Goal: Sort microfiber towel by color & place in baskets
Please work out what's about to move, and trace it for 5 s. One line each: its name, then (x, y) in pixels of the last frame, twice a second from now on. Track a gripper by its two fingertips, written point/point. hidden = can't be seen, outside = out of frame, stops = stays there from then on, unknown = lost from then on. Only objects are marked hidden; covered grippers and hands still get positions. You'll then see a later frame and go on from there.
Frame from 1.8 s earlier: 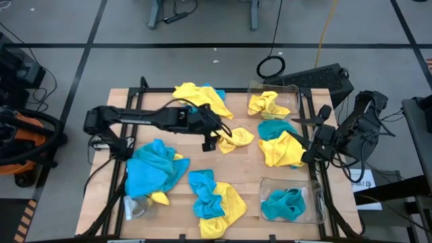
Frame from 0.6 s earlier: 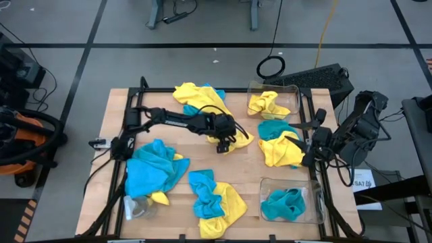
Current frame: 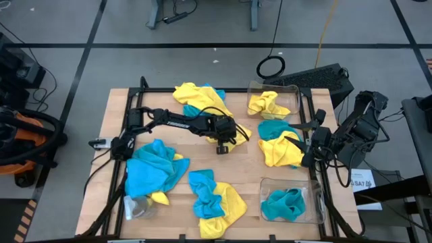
yellow microfiber towel: (230, 138) (234, 137) (238, 136) (242, 135) (242, 137) (239, 141) (236, 141) (238, 130) (250, 106) (266, 87) (270, 93)
robot's left gripper: (228, 138)/(229, 138) (232, 138)/(232, 138) (236, 131)/(236, 132) (237, 133)/(237, 134) (238, 140)/(238, 141) (237, 150)/(237, 151) (239, 148)/(236, 155) (229, 133)/(227, 147) (208, 129)/(209, 142) (199, 137)/(200, 149) (197, 149)/(197, 161)
robot's right gripper: (285, 136)/(288, 126) (285, 136)/(288, 126) (280, 145)/(283, 134) (259, 155)/(262, 143) (237, 153)/(240, 138) (229, 143)/(233, 133) (232, 142)/(232, 141) (235, 133)/(236, 133) (252, 95)/(253, 95) (271, 78)/(271, 78) (281, 83)/(281, 83)

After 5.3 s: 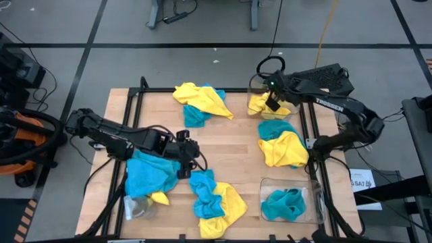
robot's right gripper: (281, 91)/(281, 90) (279, 99)/(279, 98) (276, 106)/(277, 105) (277, 106)/(281, 103) (279, 98)/(284, 94) (274, 100)/(284, 93) (273, 98)/(277, 95) (268, 106)/(269, 105) (270, 106)/(271, 104) (274, 101)/(280, 96) (271, 106)/(276, 101)

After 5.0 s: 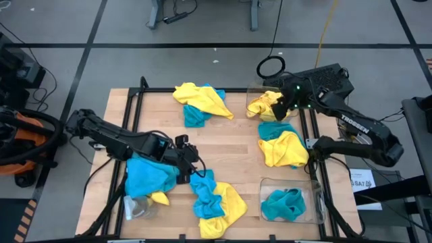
blue microfiber towel: (206, 194) (206, 194) (206, 194) (206, 193) (206, 190) (209, 186) (214, 182) (218, 178) (225, 177) (223, 170) (220, 158)
robot's left gripper: (196, 156)/(196, 168) (198, 167)/(197, 179) (197, 174)/(196, 186) (196, 175)/(195, 186) (196, 176)/(196, 176) (200, 163)/(200, 163) (206, 152)/(206, 153) (215, 152)/(215, 152) (221, 152)/(221, 152) (223, 154)/(223, 154) (223, 162)/(223, 162)
robot's right gripper: (271, 106)/(276, 101) (263, 125)/(265, 118) (260, 145)/(259, 136) (259, 156)/(257, 146) (259, 165)/(256, 155) (249, 174)/(246, 164) (232, 178)/(229, 166) (222, 166)/(223, 148) (219, 165)/(220, 148) (216, 155)/(218, 144) (218, 148)/(218, 148)

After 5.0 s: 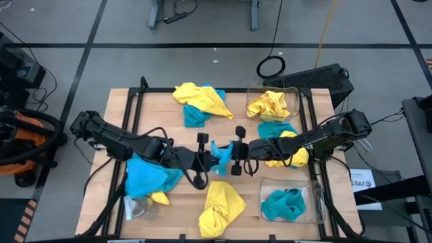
blue microfiber towel: (220, 158) (219, 153) (244, 153) (274, 170) (294, 187) (299, 202) (293, 210) (281, 208) (280, 205) stops
robot's left gripper: (223, 162)/(223, 162) (218, 167)/(218, 169) (213, 159)/(212, 172) (211, 158)/(211, 171) stops
robot's right gripper: (218, 148)/(218, 148) (220, 142)/(220, 142) (241, 143)/(241, 143) (270, 164)/(270, 164) (288, 179)/(288, 179) (288, 196)/(288, 196) (288, 202)/(288, 202) (287, 199)/(287, 199) (284, 200)/(284, 200) (284, 204)/(283, 198) (283, 206)/(281, 195)

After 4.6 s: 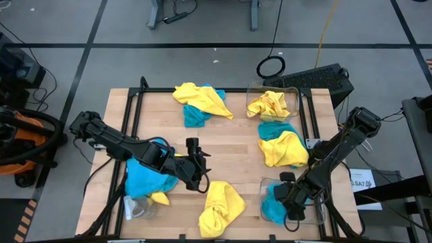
yellow microfiber towel: (221, 209) (221, 209) (221, 209) (221, 209) (221, 209) (221, 209) (221, 209) (221, 209) (222, 208) (224, 203) (224, 195)
robot's left gripper: (211, 156)/(211, 169) (211, 156)/(211, 169) (210, 156)/(210, 169) (210, 156)/(210, 169) (210, 156)/(210, 169) (213, 168)/(211, 181) (218, 186)/(214, 198) (218, 191)/(214, 202) (217, 191)/(214, 201) (216, 193)/(216, 193) (217, 185)/(217, 185)
robot's right gripper: (283, 206)/(282, 198) (284, 205)/(282, 195) (283, 200)/(283, 200) (282, 200)/(282, 199) (285, 201)/(284, 195) (278, 198)/(276, 190) (272, 199)/(270, 192) (271, 200)/(268, 192) (269, 200)/(267, 192) (269, 199)/(266, 191) (265, 196)/(263, 185)

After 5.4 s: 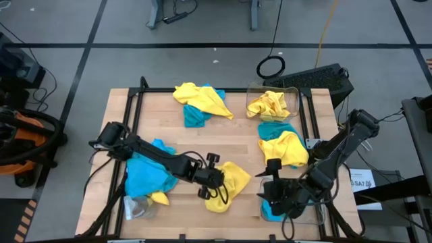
yellow microfiber towel: (227, 186) (229, 189) (230, 187) (229, 182) (230, 176) (237, 157) (252, 139) (267, 118) (281, 94) (286, 85) (284, 87)
robot's left gripper: (220, 177)/(220, 177) (222, 170)/(222, 170) (231, 170)/(231, 170) (233, 171)/(233, 171) (233, 172)/(232, 175) (224, 160)/(223, 171) (214, 161)/(213, 173) (212, 163)/(211, 175) stops
robot's right gripper: (257, 193)/(256, 176) (246, 189)/(246, 175) (237, 180)/(237, 167) (233, 174)/(235, 162) (231, 166)/(231, 165) (241, 152)/(241, 152) (254, 136)/(254, 136) (271, 111)/(271, 111) (286, 88)/(286, 88) (294, 78)/(294, 78) (291, 80)/(291, 80)

